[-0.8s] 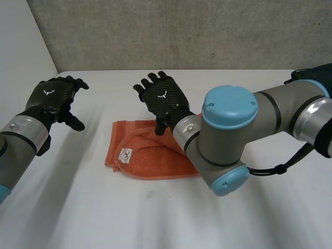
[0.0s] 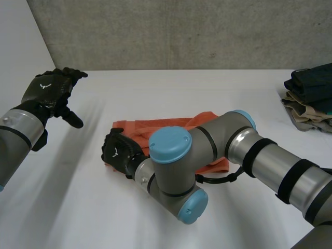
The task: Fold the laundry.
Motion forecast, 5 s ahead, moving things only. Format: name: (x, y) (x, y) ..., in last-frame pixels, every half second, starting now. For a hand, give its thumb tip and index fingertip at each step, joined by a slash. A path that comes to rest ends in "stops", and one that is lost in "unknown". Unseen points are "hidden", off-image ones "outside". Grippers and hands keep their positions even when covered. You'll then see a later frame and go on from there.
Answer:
orange towel: (173, 147) (173, 147) (173, 147) (173, 147) (173, 147) (164, 140) (161, 114) (163, 111) (166, 113) (156, 109) (159, 135)
left black-gloved robot hand: (80, 125)/(86, 75) (102, 129)/(114, 82) (124, 133)/(142, 89) (151, 138)/(172, 100) (197, 144)/(208, 132) (169, 95)/(177, 87) (125, 58)/(133, 49) (114, 45)/(120, 34) (110, 36)/(115, 24) (100, 2)/(107, 0) (74, 51)/(76, 39)
right black-gloved robot hand: (121, 170)/(105, 160) (158, 161)/(144, 140) (194, 152)/(183, 120) (229, 145)/(220, 104) (258, 148)/(248, 107) (228, 145)/(220, 103) (212, 104)/(212, 84) (209, 108)/(208, 87) (208, 127)/(203, 96) (202, 135)/(200, 103) (257, 92)/(253, 81)

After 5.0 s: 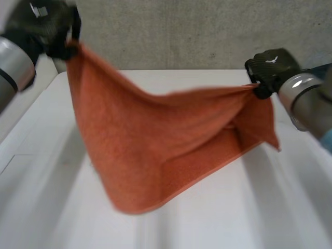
orange towel: (159, 135) (171, 123) (171, 113) (173, 108) (182, 127) (175, 97) (157, 33) (168, 87) (175, 112) (175, 137) (165, 54)
left black-gloved robot hand: (74, 51)/(76, 39) (98, 51)/(102, 43) (87, 69)/(90, 61) (76, 90)/(77, 81) (59, 118)/(63, 110) (50, 92)/(54, 84) (47, 30)/(50, 22) (66, 88)/(69, 81) (61, 127)/(66, 121) (60, 134)/(66, 128) outside
right black-gloved robot hand: (257, 92)/(253, 81) (261, 86)/(252, 77) (253, 106)/(248, 96) (252, 126)/(249, 114) (285, 139)/(275, 130) (291, 104)/(283, 94) (281, 36)/(279, 25) (266, 98)/(264, 88) (281, 142)/(275, 133) (292, 140)/(282, 131) outside

